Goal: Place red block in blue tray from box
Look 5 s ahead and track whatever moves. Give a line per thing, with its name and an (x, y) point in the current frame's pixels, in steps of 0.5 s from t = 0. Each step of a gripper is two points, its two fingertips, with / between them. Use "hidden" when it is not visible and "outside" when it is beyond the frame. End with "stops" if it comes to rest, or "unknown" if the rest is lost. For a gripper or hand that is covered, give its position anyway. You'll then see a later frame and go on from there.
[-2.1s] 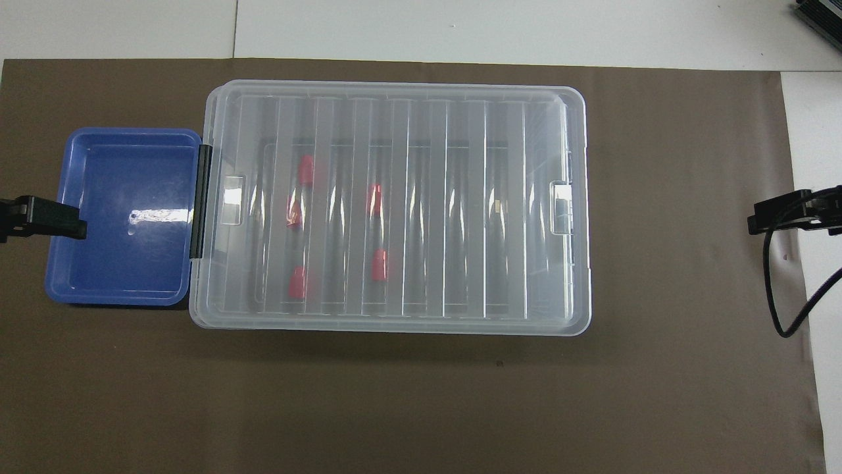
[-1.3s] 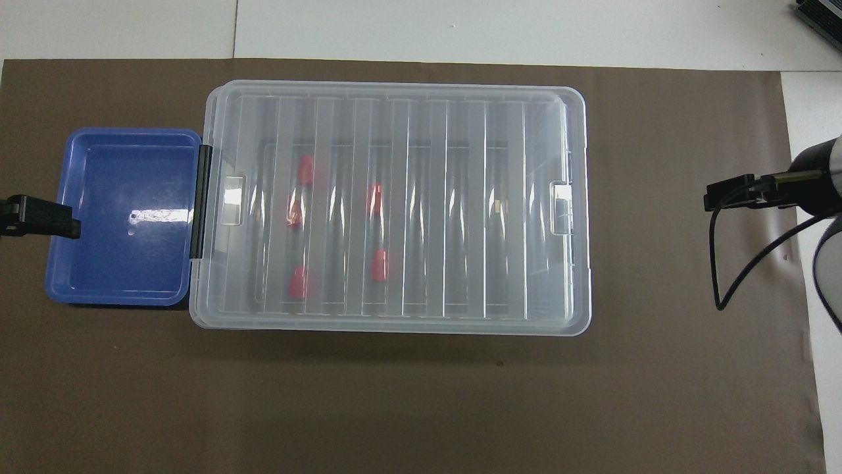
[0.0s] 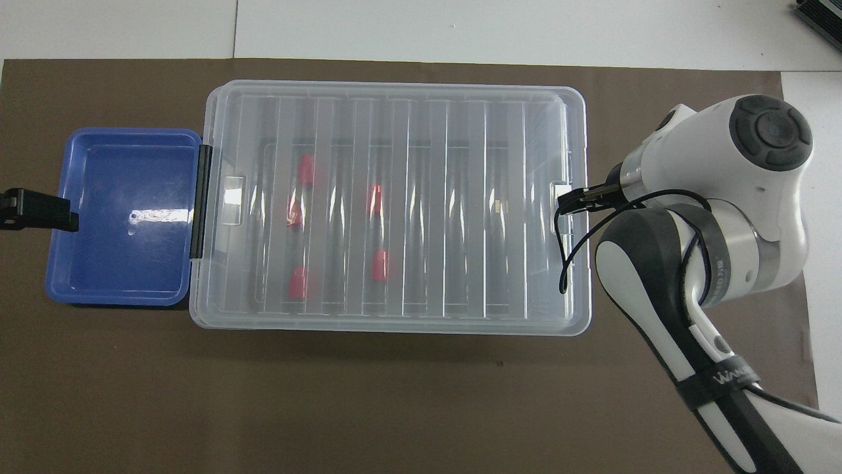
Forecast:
clear plastic box lid: (393, 207) (393, 207) (421, 205) (455, 206) (481, 207) (504, 208) (530, 209) (538, 211) stops
robot's left gripper: (67, 221)/outside (67, 220)/outside (67, 220)/outside (67, 219)/outside (72, 203)/outside (134, 185)/(64, 203) (201, 174)/(136, 195) (259, 166)/(203, 185) (274, 177)/(222, 194) (317, 197)/(269, 212) (316, 199)/(269, 213)
robot's right gripper: (623, 198)/(570, 206) (621, 200)/(569, 209) (648, 193)/(594, 205) (687, 190)/(630, 201) (714, 197)/(656, 205) (737, 203)/(678, 208) (772, 210)/(710, 216) (781, 211)/(718, 217) (794, 207)/(728, 210) (808, 219)/(735, 212) (807, 221)/(734, 214)

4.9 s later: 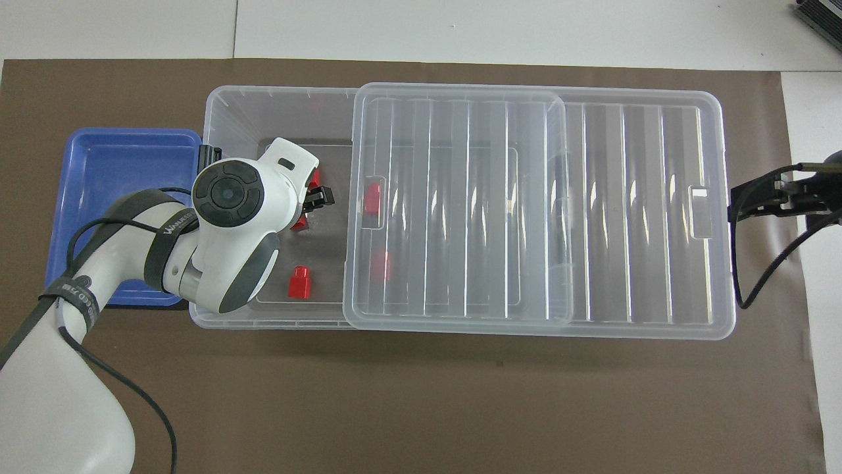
red block: (293, 212) (293, 212) (293, 212) (293, 212) (295, 213) (294, 212) (275, 207) (225, 199) (133, 193) (67, 193) (87, 201)
robot's left gripper: (315, 200)/(268, 213) (318, 197)/(272, 209) (304, 194)/(257, 205) (314, 202)/(269, 211) (310, 206)/(278, 213) (299, 206)/(283, 211) (280, 194)/(263, 202) (234, 186)/(214, 196) (143, 180)/(119, 185) (66, 182)/(41, 182) (102, 201)/(81, 200)
robot's right gripper: (808, 221)/(734, 214) (799, 224)/(727, 217) (809, 227)/(736, 219) (821, 235)/(746, 227) (821, 234)/(746, 226) (821, 234)/(746, 226) (822, 234)/(746, 226) (826, 234)/(751, 225) (828, 234)/(753, 225) (821, 231)/(748, 222) outside/(798, 204)

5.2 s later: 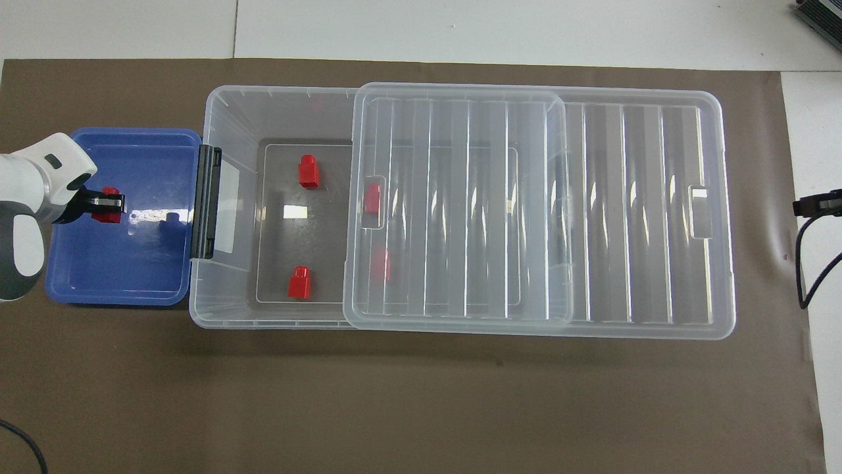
clear plastic box lid: (538, 211) (538, 211) (525, 209) (511, 208) (460, 207) (424, 207) (413, 207) (403, 207) stops
red block: (107, 204) (128, 204) (131, 206) stops
robot's left gripper: (117, 204)/(98, 203) (136, 202)/(118, 201) (139, 205)/(122, 204) (148, 204)/(109, 202) (104, 193)/(45, 189) (79, 196)/(13, 191) (55, 205)/outside (75, 206)/(2, 201) (110, 212)/(39, 208) stops
robot's right gripper: (823, 204)/(798, 207) (767, 198)/(766, 199) (736, 195)/(736, 195) (695, 187)/(694, 187) (652, 184)/(652, 184) (612, 182)/(612, 182) (603, 183)/(603, 183) (595, 185)/(594, 185) (594, 184)/(594, 184) (650, 181)/(650, 181) (743, 223)/(708, 222)

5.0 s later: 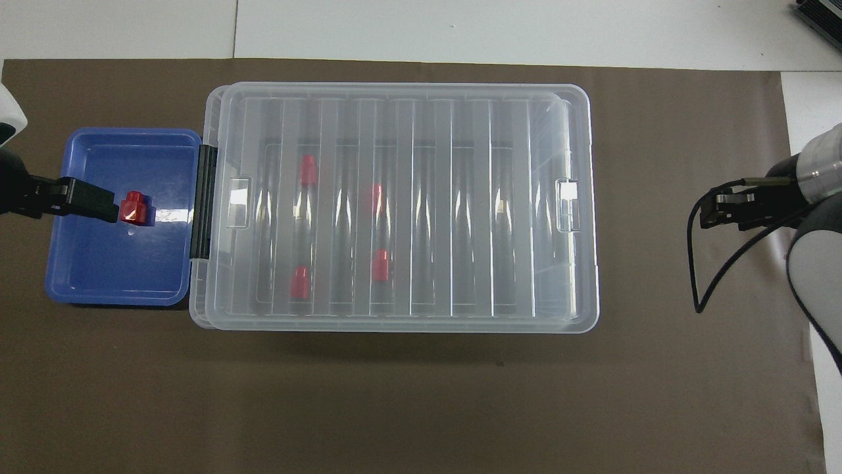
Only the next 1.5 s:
robot's right gripper: (738, 221)/(706, 220) (796, 239)/(723, 234) (819, 241)/(744, 238) (823, 242)/(748, 238)

